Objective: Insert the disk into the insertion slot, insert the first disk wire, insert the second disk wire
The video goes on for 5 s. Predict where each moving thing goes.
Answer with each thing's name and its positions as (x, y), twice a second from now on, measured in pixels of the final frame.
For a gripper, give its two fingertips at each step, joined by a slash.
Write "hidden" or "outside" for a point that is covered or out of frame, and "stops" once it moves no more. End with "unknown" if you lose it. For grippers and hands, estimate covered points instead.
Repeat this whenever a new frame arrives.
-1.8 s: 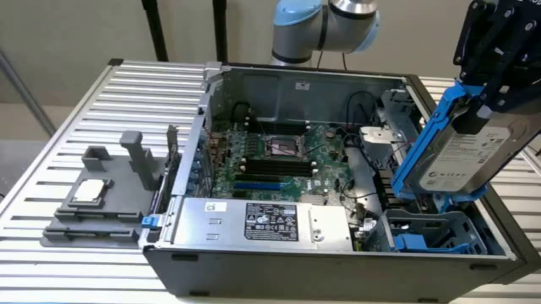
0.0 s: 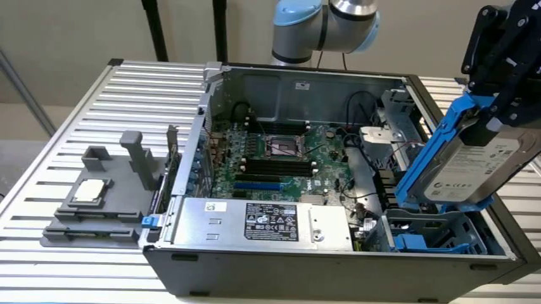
hard disk in blue caddy: (471, 160) (472, 170) (472, 178) (470, 184) (468, 186) (467, 187) (465, 188) (464, 189) stops
gripper: (462, 125)/(473, 141) (465, 136)/(476, 154) (465, 149)/(477, 168) (461, 151)/(473, 169) (459, 153)/(471, 171) (458, 155)/(469, 174) (456, 156)/(467, 175) (455, 157)/(466, 176) stops

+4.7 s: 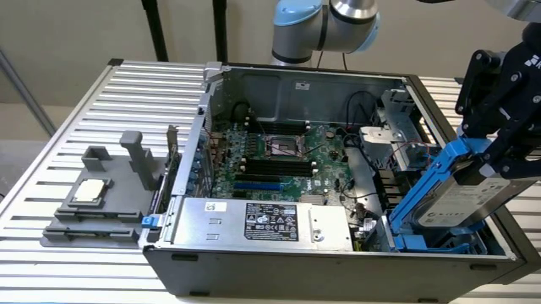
hard disk in blue caddy: (463, 192) (462, 193) (462, 193) (461, 194) (459, 195) (458, 195) (457, 196) (447, 209) (429, 229) (420, 238) (420, 238)
gripper: (455, 160)/(466, 179) (454, 161)/(465, 180) (453, 163)/(464, 181) (452, 164)/(462, 182) (450, 164)/(461, 182) (449, 164)/(459, 182) (447, 165)/(457, 183) (446, 165)/(456, 184) stops

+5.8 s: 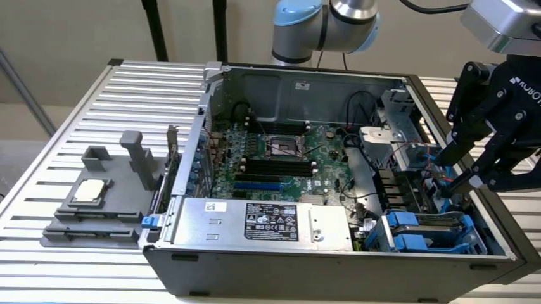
gripper: (444, 163)/(457, 187) (445, 163)/(458, 187) (460, 165)/(474, 190) (475, 170)/(489, 195) (482, 178)/(494, 197) (480, 187)/(487, 198) (475, 191)/(481, 202) (468, 192)/(474, 203) (459, 190)/(465, 200) (451, 188)/(456, 198) (441, 181)/(450, 198)

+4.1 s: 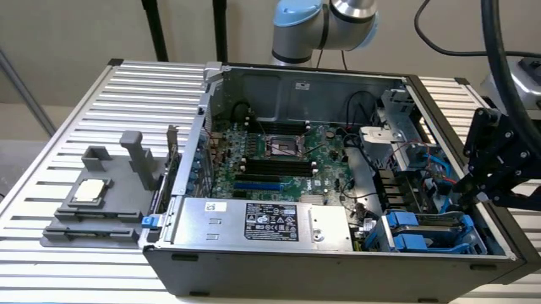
gripper: (458, 189)/(463, 200) (449, 187)/(454, 197) (440, 180)/(450, 199) (440, 185)/(450, 205) (447, 199)/(458, 221) (452, 205)/(463, 227) (457, 204)/(469, 226) (455, 203)/(467, 224) (453, 201)/(464, 222) stops

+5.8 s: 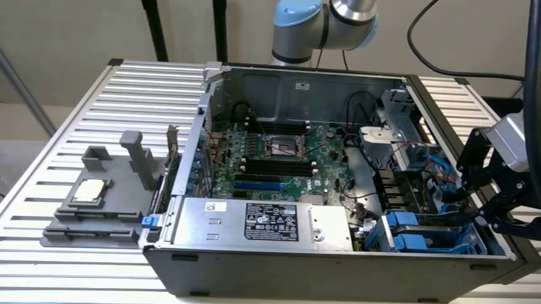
gripper: (452, 199)/(463, 219) (455, 204)/(460, 214) (455, 207)/(458, 211) (449, 206)/(451, 211) (439, 206)/(442, 211) (436, 206)/(439, 210) (436, 207)/(439, 211) (438, 210)/(440, 215) stops

